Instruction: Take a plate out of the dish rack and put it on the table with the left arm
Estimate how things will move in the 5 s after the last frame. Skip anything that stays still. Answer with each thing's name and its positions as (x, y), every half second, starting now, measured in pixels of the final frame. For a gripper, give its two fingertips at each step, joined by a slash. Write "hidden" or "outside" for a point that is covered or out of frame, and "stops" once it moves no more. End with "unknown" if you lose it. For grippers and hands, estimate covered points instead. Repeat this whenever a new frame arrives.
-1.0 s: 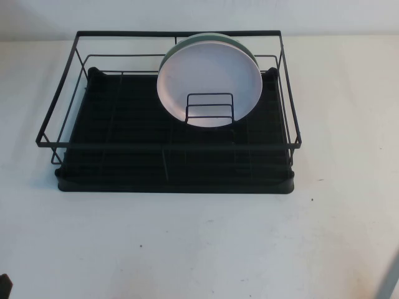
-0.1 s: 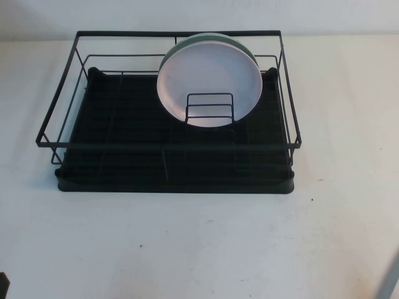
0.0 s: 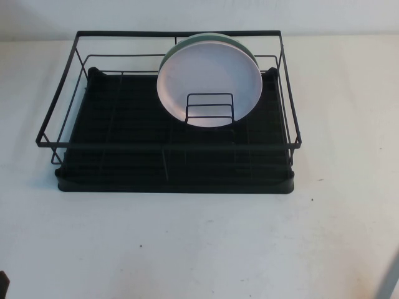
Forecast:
pink plate: (209, 84) (209, 84) (209, 84) (209, 84) (209, 84) (209, 84) (209, 84) (209, 84) (213, 80) (221, 58) (216, 31)
robot's left gripper: outside outside (1, 244)/(1, 244) (62, 111)/(62, 111) (94, 32)/(101, 37) (183, 21)/(197, 50) (201, 37)/(213, 63) (203, 38)/(212, 57) (202, 41)/(209, 54) (197, 16)/(198, 17) outside

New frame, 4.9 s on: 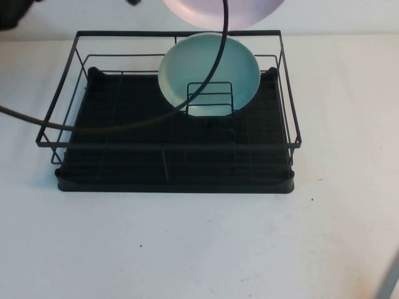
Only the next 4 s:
pink plate: (223, 0) (186, 153) (179, 234) (181, 259) stops
robot's left gripper: outside (114, 97)/(115, 97) (128, 241)/(128, 241) (126, 248)/(136, 248) (103, 168)/(117, 171) outside outside outside outside

